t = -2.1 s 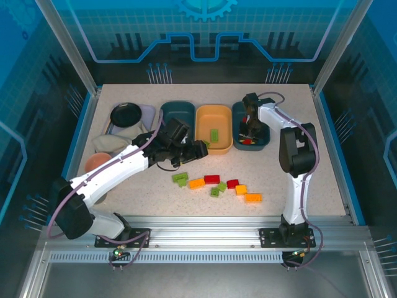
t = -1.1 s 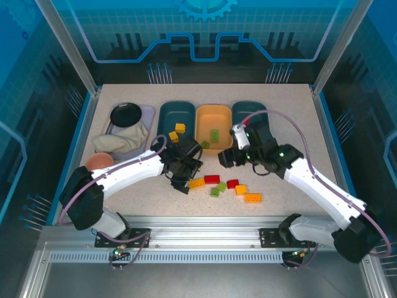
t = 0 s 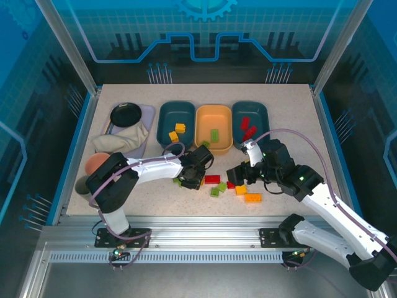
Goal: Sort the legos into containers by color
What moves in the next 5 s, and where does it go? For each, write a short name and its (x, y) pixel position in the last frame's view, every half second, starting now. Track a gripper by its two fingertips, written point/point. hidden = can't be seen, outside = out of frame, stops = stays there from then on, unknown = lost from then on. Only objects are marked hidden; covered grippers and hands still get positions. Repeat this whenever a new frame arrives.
long orange lego brick: (197, 183) (187, 156) (169, 125) stops
long green lego brick: (180, 177) (180, 177) (180, 177) (180, 177) (180, 177) (180, 177) hidden hidden hidden hidden (212, 125)
robot's left gripper: (197, 185)/(199, 179) (188, 159)/(190, 153) (166, 125)/(171, 121) (167, 125)/(172, 124) (165, 126)/(176, 123) (145, 118)/(165, 108) (122, 175)/(142, 161) (122, 189)/(141, 175) (124, 190)/(142, 176) (127, 189)/(144, 176) (146, 168)/(161, 155)
robot's right gripper: (228, 172)/(241, 165) (226, 166)/(240, 160) (209, 142)/(224, 140) (201, 130)/(215, 132) (199, 128)/(213, 129) (183, 164)/(200, 156) (166, 180)/(188, 171) (171, 182)/(189, 175) (172, 181)/(187, 177) (177, 175)/(189, 171) (200, 131)/(214, 131)

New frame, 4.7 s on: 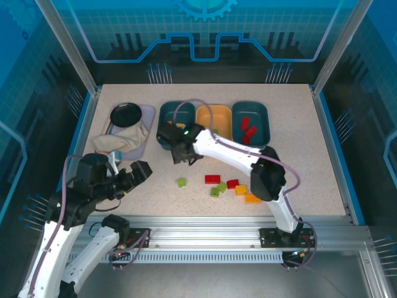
small orange lego brick: (241, 189) (241, 189) (241, 189) (241, 189) (241, 189) (241, 189) (241, 189) (241, 189) (231, 166) (203, 133) (179, 116)
robot's left gripper: (135, 182)/(151, 169) (152, 160)/(168, 147) (165, 146)/(181, 134) (174, 154)/(192, 145) (208, 172)/(226, 172) (224, 190)/(244, 188) (232, 194)/(250, 190) (234, 195)/(245, 193) (235, 184)/(244, 182) (194, 129)/(202, 124) (175, 117)/(183, 113)
robot's right gripper: (181, 158)/(195, 155) (204, 124)/(217, 124) (205, 122)/(220, 122) (206, 110)/(223, 112) (253, 160)/(269, 164) (265, 172)/(284, 177) (265, 178)/(284, 182) (264, 178)/(283, 182) (260, 176)/(277, 179) (225, 154)/(240, 154) (202, 132)/(218, 133)

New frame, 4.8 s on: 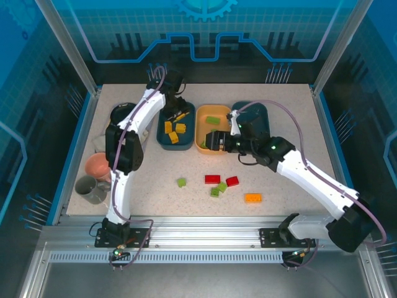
small green lego brick: (182, 183) (182, 183) (182, 183) (182, 183) (183, 179) (192, 163) (200, 146) (206, 133) (205, 133) hidden (205, 133)
robot's left gripper: (178, 119)/(185, 115) (175, 121)/(183, 116) (170, 111)/(183, 103) (135, 165)/(150, 152) (137, 200)/(149, 187) (141, 197)/(153, 185) (159, 169)/(169, 156) (171, 161)/(183, 150) (173, 163)/(186, 153) (164, 183)/(177, 174) (160, 187)/(173, 178)
robot's right gripper: (207, 139)/(223, 140) (201, 133)/(217, 135) (200, 146)/(217, 142) (177, 183)/(194, 176) (177, 185)/(190, 181) (182, 179)/(189, 177) (204, 128)/(211, 128) (201, 132)/(213, 133) (212, 131)/(227, 131) (205, 174)/(226, 171) (204, 179)/(223, 179)

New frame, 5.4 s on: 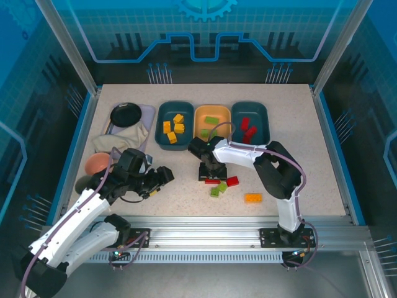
long red lego brick: (212, 179) hidden (257, 132) hidden hidden (252, 121) (256, 119) stops
robot's left gripper: (160, 188)/(173, 179) (170, 171)/(184, 162) (192, 159)/(206, 152) (195, 154)/(210, 148) (205, 139)/(219, 133) (205, 140)/(220, 134) (206, 144)/(220, 139) (226, 175)/(241, 176) (246, 193)/(263, 200) (249, 187)/(263, 199) (247, 193)/(255, 204)
robot's right gripper: (206, 180)/(220, 180) (223, 143)/(237, 145) (253, 127)/(263, 137) (250, 108)/(256, 118) (249, 113)/(256, 123) (250, 113)/(258, 124) (251, 100)/(260, 112) (264, 153)/(281, 164) (277, 171)/(295, 181) (287, 168)/(304, 178) (287, 164)/(302, 175)

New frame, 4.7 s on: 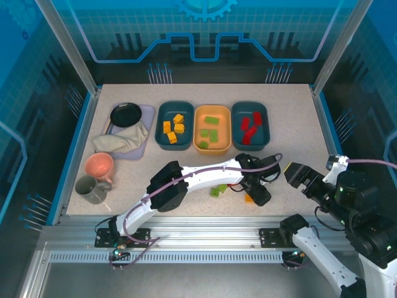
long orange lego brick: (252, 197) (251, 197) (250, 197) hidden (177, 136) (182, 138) (184, 140) stops
small red lego brick: (232, 181) hidden hidden (232, 181) (232, 181) (232, 181) (232, 181) (232, 181) (232, 181) (237, 169) (252, 145)
robot's left gripper: (250, 187)/(261, 201) (247, 193)/(253, 201) (245, 189)/(250, 194) (199, 134)/(206, 134) (175, 135)/(182, 134) (179, 136)/(186, 136) (176, 138)/(189, 138) (172, 136)/(190, 133) (164, 167)/(180, 159) (166, 167)/(180, 160) (178, 159)/(193, 152)
robot's right gripper: (288, 165)/(304, 174) (284, 163)/(300, 174) (277, 154)/(294, 164) (241, 127)/(257, 136) (212, 134)/(228, 140) (208, 137)/(224, 142) (219, 149)/(235, 155) (231, 169)/(244, 179) (228, 176)/(236, 186) (230, 179)/(234, 184) (258, 135)/(264, 138)

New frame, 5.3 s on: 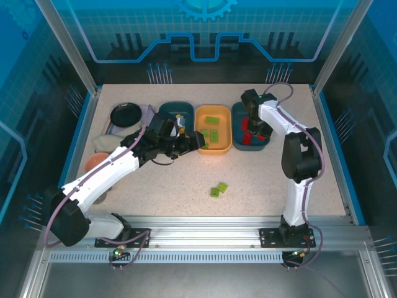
small green lego brick: (215, 192) (215, 192) hidden hidden hidden hidden hidden (223, 130) stops
robot's left gripper: (189, 150)/(204, 143) (195, 159)/(211, 154) (208, 190)/(226, 194) (207, 193)/(219, 198) (209, 191)/(215, 194) (201, 145)/(208, 146) (212, 127)/(219, 126) (215, 132)/(226, 129) (206, 126)/(220, 121) (167, 176)/(183, 170) (159, 187)/(174, 182)
robot's right gripper: (259, 135)/(265, 136) (253, 137)/(265, 139) (258, 126)/(275, 133) (264, 160)/(279, 167) (262, 162)/(276, 169) (238, 155)/(252, 159) (232, 156)/(246, 161) (233, 157)/(247, 161) (228, 174)/(245, 176) (215, 187)/(231, 193) (220, 189)/(227, 192)

